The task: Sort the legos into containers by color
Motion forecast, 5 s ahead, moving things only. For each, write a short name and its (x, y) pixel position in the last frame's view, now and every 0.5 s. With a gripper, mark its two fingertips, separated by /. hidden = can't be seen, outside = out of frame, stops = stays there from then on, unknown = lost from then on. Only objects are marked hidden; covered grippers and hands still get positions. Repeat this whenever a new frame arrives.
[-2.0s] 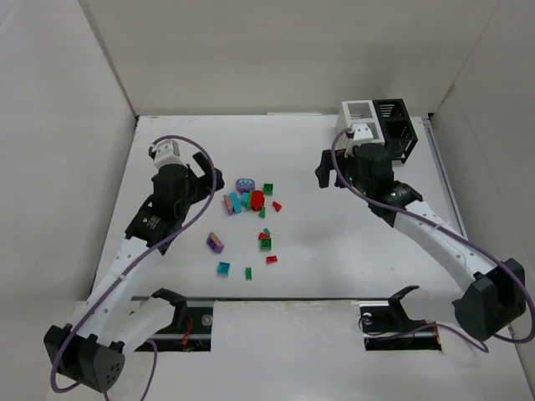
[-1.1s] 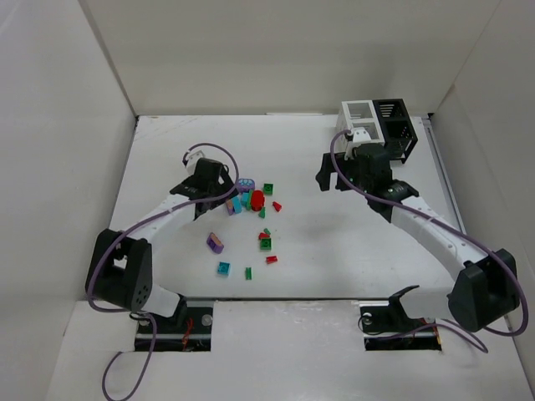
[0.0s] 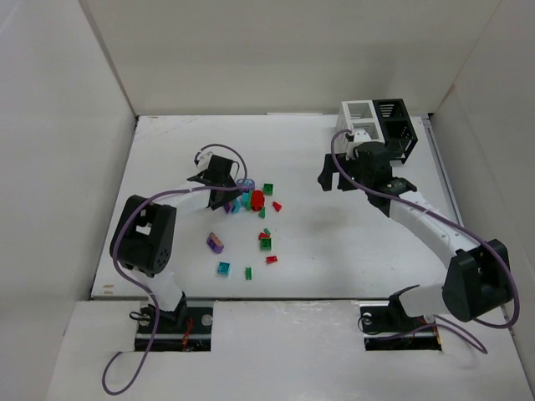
long teal brick: (235, 203) (242, 183) (250, 175) (253, 173) (254, 171) (255, 170) (263, 178) (269, 181) (269, 181) (271, 180) (280, 171)
curved purple brick with orange face: (227, 205) hidden (241, 174) (243, 172) (245, 171) (246, 171) (253, 179) (260, 183) (260, 183) (247, 220) (251, 235)
square teal brick: (223, 268) (223, 268) (223, 268) (223, 268) (223, 268) (223, 268) (223, 268) (223, 268) (223, 268) (220, 270) (188, 283)
narrow green brick: (248, 273) (248, 273) (248, 273) (248, 273) (248, 273) (248, 273) (248, 273) (248, 273) (248, 273) (248, 280) (248, 341)
small red slope brick: (263, 236) (263, 236) (263, 236) (263, 236) (263, 236) (263, 236) (263, 236) (263, 236) (263, 236) (262, 234) (254, 219)
robot's left gripper: (223, 201)/(234, 195) (233, 170)/(244, 168) (244, 165)/(254, 168) (247, 163)/(257, 166) (249, 162)/(259, 165) (243, 161)/(264, 166) (246, 166)/(266, 183) (249, 169)/(267, 185) (259, 173)/(273, 184) (264, 179)/(266, 180) (260, 178)/(260, 179)
robot's right gripper: (319, 178)/(343, 175) (303, 194)/(318, 180) (270, 193)/(277, 173) (250, 188)/(255, 172) (247, 180)/(249, 173) (248, 181)/(249, 175) (263, 181)/(260, 179) (265, 187)/(261, 186) (264, 188)/(261, 187) (265, 186)/(261, 185) (274, 176)/(271, 174)

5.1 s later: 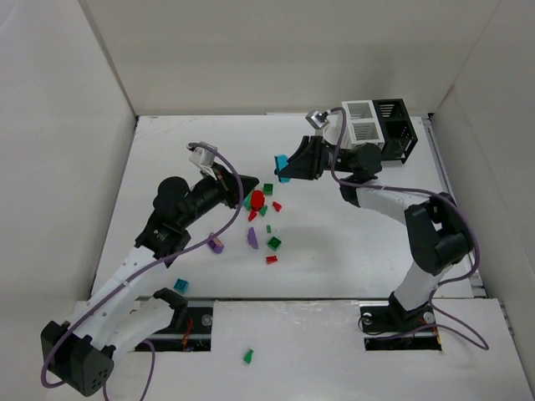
long teal brick: (283, 169) (306, 154) hidden hidden hidden hidden hidden hidden hidden hidden hidden
curved purple brick with orange face: (252, 238) (252, 238) (252, 238) (252, 238) (252, 238) (252, 238) (253, 234) (254, 230) hidden (339, 111) hidden
robot's left gripper: (257, 178)/(258, 178) (240, 173)/(241, 173) (233, 180)/(238, 179) (236, 187)/(250, 184) (238, 196)/(259, 193) (252, 220)/(273, 220) (248, 237)/(262, 235) (251, 233)/(257, 232) (296, 146)/(302, 146) (337, 112)/(342, 113) (345, 129)/(349, 132)
robot's right gripper: (277, 173)/(274, 171) (308, 140)/(312, 138) (367, 116)/(377, 118) (372, 125)/(382, 125) (366, 125)/(382, 125) (362, 134)/(380, 133) (363, 138)/(382, 138) (362, 138)/(382, 138) (397, 134)/(417, 140) (394, 130)/(413, 134) (356, 120)/(369, 119)

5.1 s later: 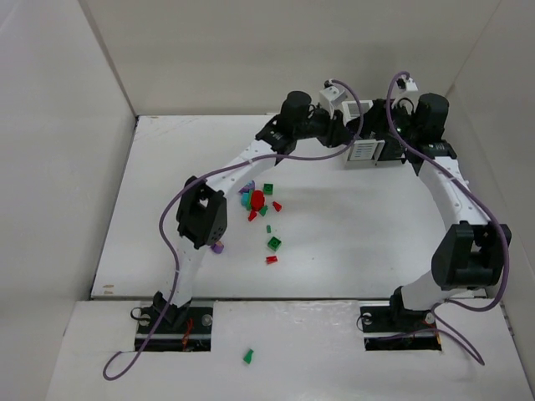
robot's left gripper: (348, 132)/(352, 135) (348, 131)/(351, 135) (348, 132)/(352, 135) (346, 126)/(355, 132) (330, 129)/(352, 147) (251, 162)/(281, 165) (231, 190)/(261, 184) (223, 198)/(251, 189) (212, 209)/(240, 196) (199, 222)/(225, 203) (201, 229)/(227, 211)
robot's right gripper: (347, 123)/(359, 121) (345, 121)/(357, 120) (344, 122)/(351, 122) (345, 119)/(351, 119) (355, 95)/(362, 96) (362, 83)/(371, 84) (356, 91)/(373, 93) (353, 94)/(376, 95) (333, 111)/(360, 107) (279, 217)/(302, 203) (265, 356)/(268, 322)

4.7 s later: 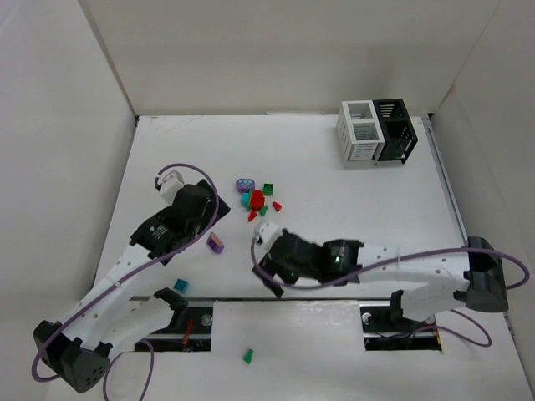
robot's left gripper: (199, 223)/(225, 204) (200, 231)/(226, 214) (200, 232)/(226, 215) (199, 232)/(226, 216) (200, 232)/(227, 217) (199, 232)/(227, 216) (203, 224)/(231, 210) (191, 206)/(216, 189) (201, 185)/(227, 171) (201, 176)/(226, 165) (197, 193)/(222, 177)
robot's right gripper: (265, 282)/(282, 258) (268, 377)/(262, 343) (251, 367)/(245, 347) (248, 367)/(242, 351) (248, 364)/(243, 352) (243, 352)/(241, 346) (255, 243)/(256, 238) (329, 119)/(333, 116) (373, 117)/(378, 116) (395, 126)/(400, 125) (396, 121)/(412, 120)

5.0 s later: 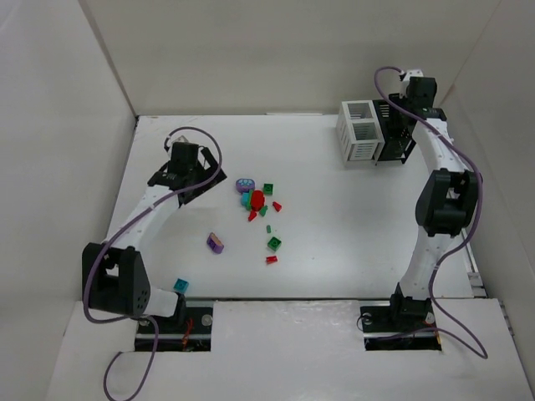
purple brick with orange face: (215, 243) (215, 243) (215, 243) (215, 243) (227, 226) (251, 191) (267, 190) hidden hidden hidden (321, 124)
robot's left gripper: (198, 193)/(223, 177) (204, 223)/(228, 204) (205, 258)/(225, 239) (209, 250)/(219, 239) (223, 225)/(232, 220) (252, 193)/(259, 197) (265, 192)/(272, 198) (263, 188)/(272, 193) (260, 187)/(271, 191) (249, 182)/(269, 189) (233, 178)/(266, 186)
robot's right gripper: (395, 121)/(412, 119) (349, 135)/(371, 130) (314, 160)/(335, 151) (314, 162)/(335, 154) (308, 174)/(327, 164) (282, 190)/(288, 177) (265, 184)/(273, 175) (260, 188)/(268, 183) (260, 186)/(265, 182) (265, 175)/(267, 174) (300, 136)/(303, 137)

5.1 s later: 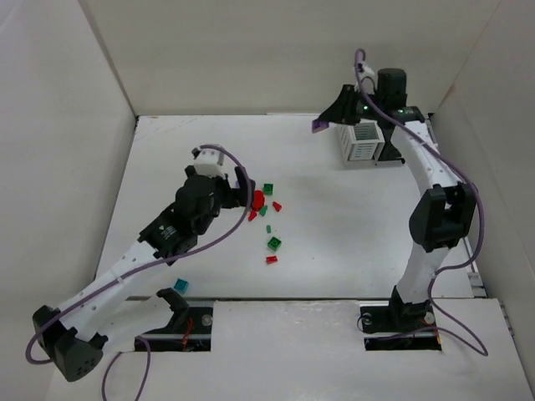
purple brick with orange face: (321, 124) (363, 107) (363, 111) hidden hidden hidden hidden hidden hidden hidden hidden
robot's left gripper: (221, 179)/(254, 181) (180, 222)/(202, 201) (182, 251)/(201, 226) (181, 257)/(197, 229) (180, 245)/(196, 218) (203, 193)/(225, 174) (230, 184)/(248, 171) (244, 186)/(254, 179) (243, 183)/(267, 174) (240, 181)/(264, 178) (244, 184)/(261, 183)
robot's right gripper: (319, 117)/(323, 118) (362, 97)/(367, 98) (360, 102)/(372, 104) (339, 106)/(357, 103) (308, 121)/(324, 110) (284, 154)/(299, 142) (319, 146)/(337, 139) (322, 146)/(341, 140) stops

